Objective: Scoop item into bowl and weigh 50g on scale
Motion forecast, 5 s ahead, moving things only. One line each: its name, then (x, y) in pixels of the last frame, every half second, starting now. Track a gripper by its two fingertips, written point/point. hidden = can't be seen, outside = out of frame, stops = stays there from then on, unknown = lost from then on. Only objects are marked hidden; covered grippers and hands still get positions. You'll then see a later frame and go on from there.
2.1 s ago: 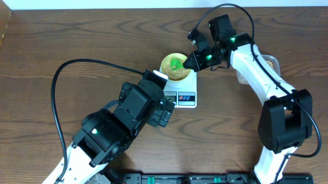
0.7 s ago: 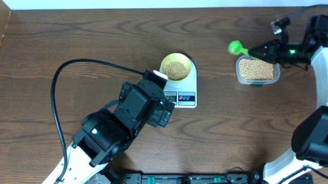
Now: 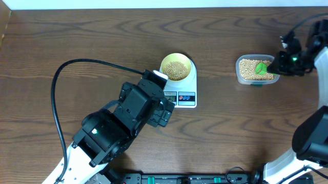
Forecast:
green plastic scoop: (264, 68) hidden hidden (257, 71) stops
robot's right gripper: (269, 69)/(269, 69) (261, 67)/(261, 67) (262, 66)/(262, 66) (256, 71)/(256, 71) (249, 72)/(263, 72) (245, 67)/(271, 66) (272, 85)/(311, 83) (276, 119)/(314, 125) (278, 103)/(310, 115) (261, 99)/(291, 106) (245, 103)/(274, 102)

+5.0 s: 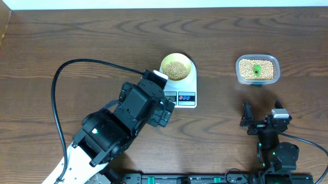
robot's left gripper: (140, 87)/(168, 101) (140, 87)/(168, 101) (140, 87)/(168, 101) (140, 87)/(168, 101) (140, 87)/(168, 101) (89, 91)/(125, 99) (75, 109)/(109, 111) (101, 105)/(128, 109) (108, 103)/(132, 107) stops

